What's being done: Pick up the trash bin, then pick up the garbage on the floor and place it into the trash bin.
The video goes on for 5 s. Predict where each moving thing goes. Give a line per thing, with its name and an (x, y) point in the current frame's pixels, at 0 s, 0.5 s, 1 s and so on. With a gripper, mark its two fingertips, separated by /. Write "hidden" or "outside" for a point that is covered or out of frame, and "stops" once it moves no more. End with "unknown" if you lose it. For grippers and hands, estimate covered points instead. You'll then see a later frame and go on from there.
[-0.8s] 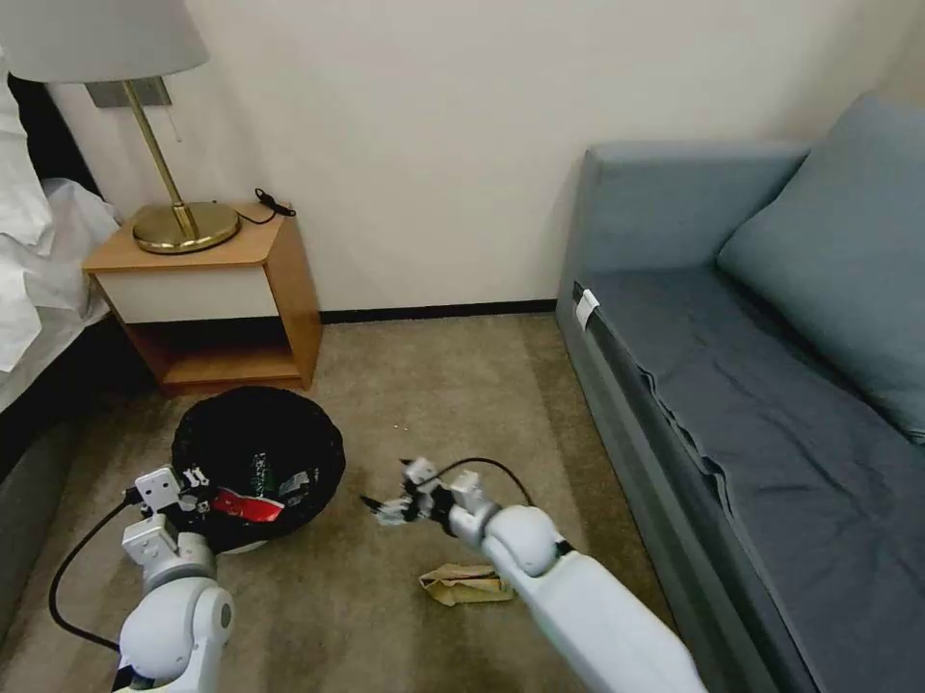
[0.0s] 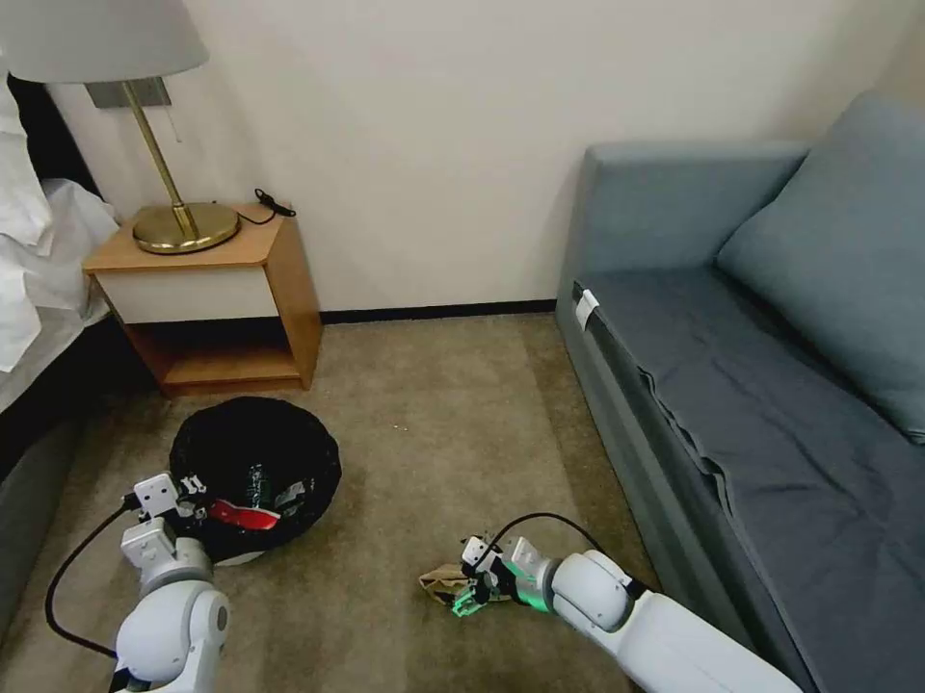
trash bin with black liner: (256, 481) (254, 480) (256, 480) (257, 481) (256, 481) (251, 482) (255, 482) (275, 480) (292, 481) (298, 480) (272, 479)
crumpled brown paper: (467, 583) (467, 583) (467, 583) (466, 584) (466, 586) (451, 550) (405, 483) (331, 425) (284, 444) (282, 498) (256, 506)
robot's left gripper: (179, 468)/(182, 466) (173, 467)/(176, 466) (179, 468)/(182, 467) (180, 469)/(183, 468) (181, 469)/(184, 468) (175, 470)/(178, 468) (176, 468)/(179, 467) (201, 468)/(204, 467) (223, 468)/(226, 467) (229, 468)/(232, 467) (191, 468)/(194, 467)
robot's right gripper: (466, 543)/(440, 595) (482, 551)/(460, 602) (485, 562)/(464, 613) (489, 564)/(472, 606) (489, 581)/(483, 594) (479, 575)/(479, 575) (421, 474)/(421, 474) (335, 430)/(335, 430) (302, 450)/(302, 450) (328, 451)/(307, 474) (430, 359)/(385, 382)

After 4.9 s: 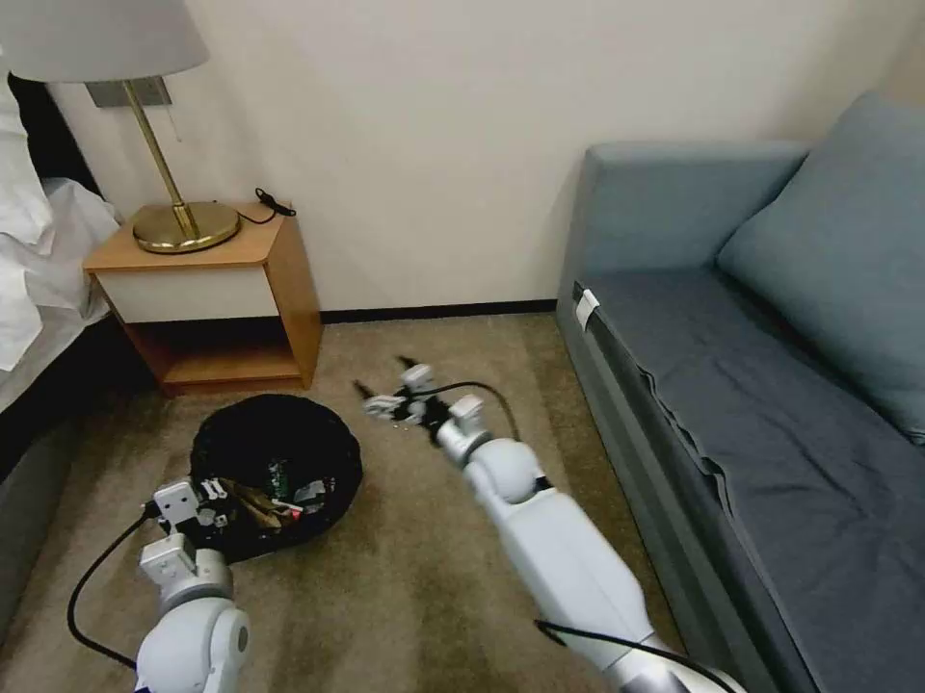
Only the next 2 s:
trash bin with black liner: (276, 478) (255, 484) (237, 495) (220, 504) (220, 504)
crumpled brown paper: (257, 505) (251, 510) (240, 522) hidden hidden
robot's left gripper: (200, 467)/(203, 466) (175, 481)/(177, 479) (165, 517)/(167, 515) (129, 527)/(161, 495) (59, 468)/(144, 438)
robot's right gripper: (403, 360)/(361, 385) (510, 411)/(468, 426) (497, 436)/(454, 454) (486, 442)/(443, 461) (493, 433)/(447, 446)

